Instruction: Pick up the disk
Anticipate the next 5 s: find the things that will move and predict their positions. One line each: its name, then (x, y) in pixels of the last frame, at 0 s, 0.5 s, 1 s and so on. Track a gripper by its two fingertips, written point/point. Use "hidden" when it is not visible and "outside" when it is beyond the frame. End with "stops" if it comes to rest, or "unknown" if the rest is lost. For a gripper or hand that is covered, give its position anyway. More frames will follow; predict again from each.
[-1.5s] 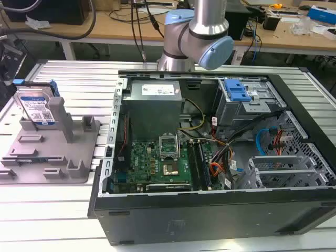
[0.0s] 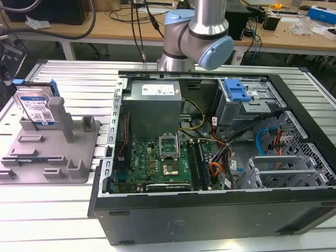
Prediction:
black two-finger gripper: (12, 96)/(2, 101) (13, 96)/(2, 100) (14, 96)/(3, 99) (15, 96)/(4, 97) (17, 95)/(5, 96) (19, 94)/(7, 93) (21, 93)/(8, 91) (21, 92)/(8, 90) (20, 91)/(8, 88) stops

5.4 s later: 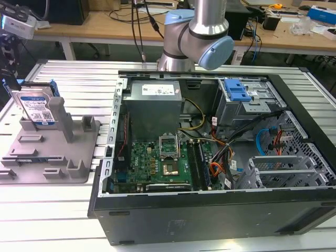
black two-finger gripper: (17, 90)/(8, 85) (15, 90)/(9, 84) (13, 90)/(10, 83) (13, 90)/(12, 82) (12, 91)/(15, 81) (12, 91)/(17, 80) (13, 86)/(21, 76) (10, 85)/(19, 74) stops

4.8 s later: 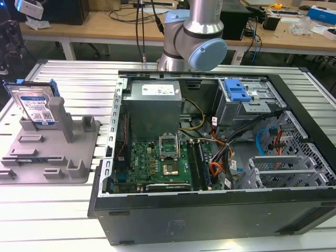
black two-finger gripper: (10, 82)/(20, 72) (10, 83)/(20, 73) (10, 84)/(20, 74) (12, 88)/(21, 78) (13, 90)/(22, 80) (14, 92)/(23, 82) (15, 94)/(23, 84) (16, 96)/(24, 86) (17, 97)/(25, 87) stops

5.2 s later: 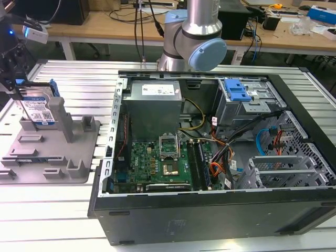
hard disk in blue caddy: (38, 104) (38, 104) (38, 104) (38, 104) (38, 104) (38, 104) (37, 104) (34, 97) (28, 86) (23, 75) (19, 65)
black two-finger gripper: (18, 100)/(26, 90) (19, 100)/(26, 90) (19, 100)/(26, 91) (20, 100)/(25, 92) (20, 100)/(24, 93) (21, 99)/(23, 94) (21, 99)/(23, 94) (16, 91)/(18, 86) (9, 78)/(12, 73) (6, 65)/(7, 60) (3, 52)/(3, 47)

